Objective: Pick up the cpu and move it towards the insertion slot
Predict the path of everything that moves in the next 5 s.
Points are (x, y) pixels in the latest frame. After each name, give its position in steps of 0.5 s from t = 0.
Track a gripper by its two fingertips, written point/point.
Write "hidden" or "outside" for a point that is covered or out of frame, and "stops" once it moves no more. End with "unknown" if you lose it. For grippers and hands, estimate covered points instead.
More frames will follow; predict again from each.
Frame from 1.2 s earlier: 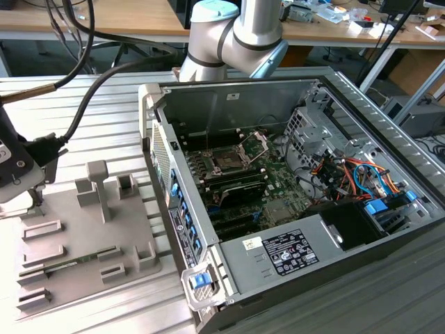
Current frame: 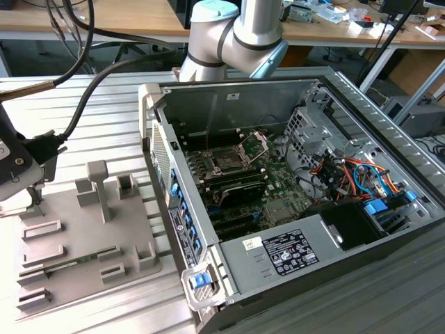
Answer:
cpu: (8, 202) (8, 202) (7, 201) (6, 200) (6, 199) (5, 198) (5, 197) (4, 196) (3, 195) (2, 193) (1, 191)
gripper: (37, 199)/outside (37, 198)/outside (36, 198)/outside (36, 197)/outside (35, 197)/outside (35, 196)/outside (35, 195)/outside (34, 194)/outside (33, 193)/outside (32, 191)/outside (31, 189)/outside

